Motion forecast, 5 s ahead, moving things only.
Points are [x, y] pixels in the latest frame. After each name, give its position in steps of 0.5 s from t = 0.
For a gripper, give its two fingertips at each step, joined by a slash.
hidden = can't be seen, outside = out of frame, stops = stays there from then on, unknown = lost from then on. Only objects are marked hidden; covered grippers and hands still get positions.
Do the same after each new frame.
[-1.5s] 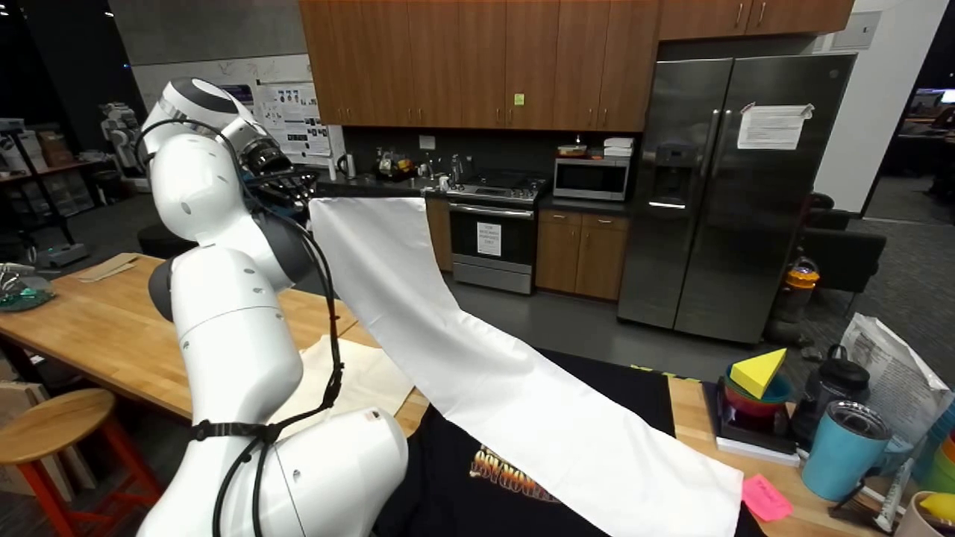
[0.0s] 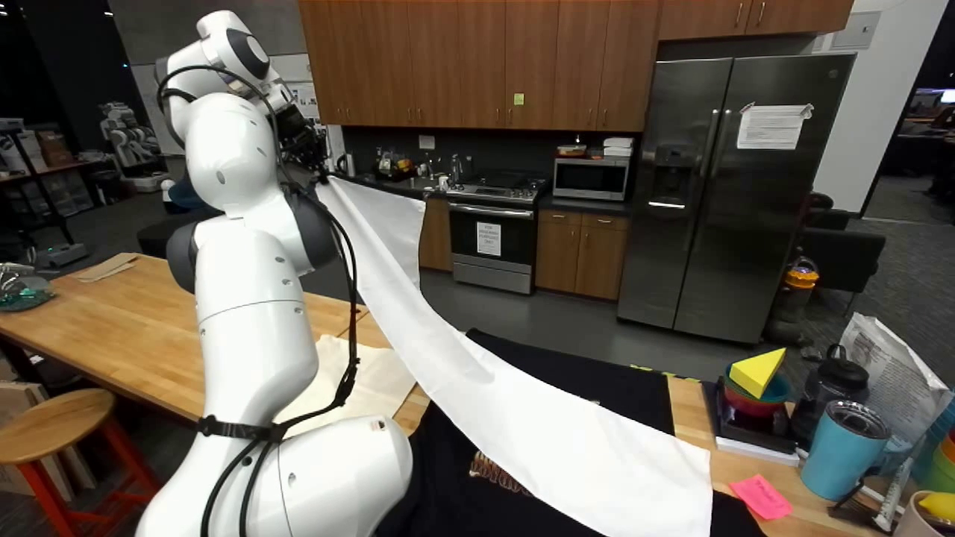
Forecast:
long white cloth: [488, 386] [497, 397] [507, 408] [512, 415] [508, 416] stops
gripper: [329, 184]/[330, 183] [347, 200]/[347, 199] [368, 245]/[368, 244] [358, 286]/[357, 285] [331, 297]/[330, 297] [326, 295]/[325, 295] [327, 293]/[326, 293] [318, 289]/[317, 289] [309, 280]/[295, 282] [312, 269]/[283, 279] [357, 254]/[335, 273]

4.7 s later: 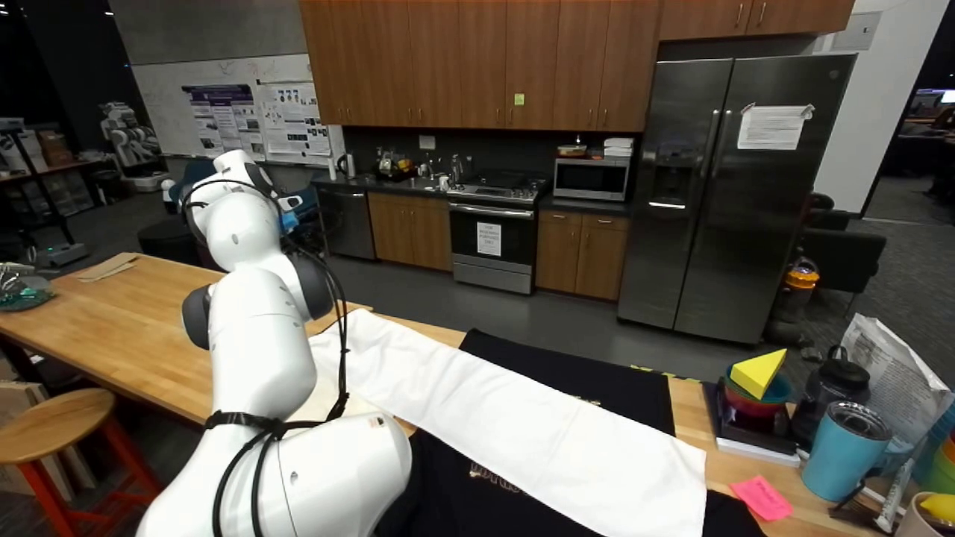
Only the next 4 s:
gripper: [326, 266]/[298, 280] [366, 250]/[347, 268] [398, 236]/[383, 250] [393, 230]/[388, 250] [355, 241]/[342, 263] [324, 240]/[302, 258] [320, 250]/[290, 262] [328, 253]/[297, 260] [331, 253]/[300, 260]

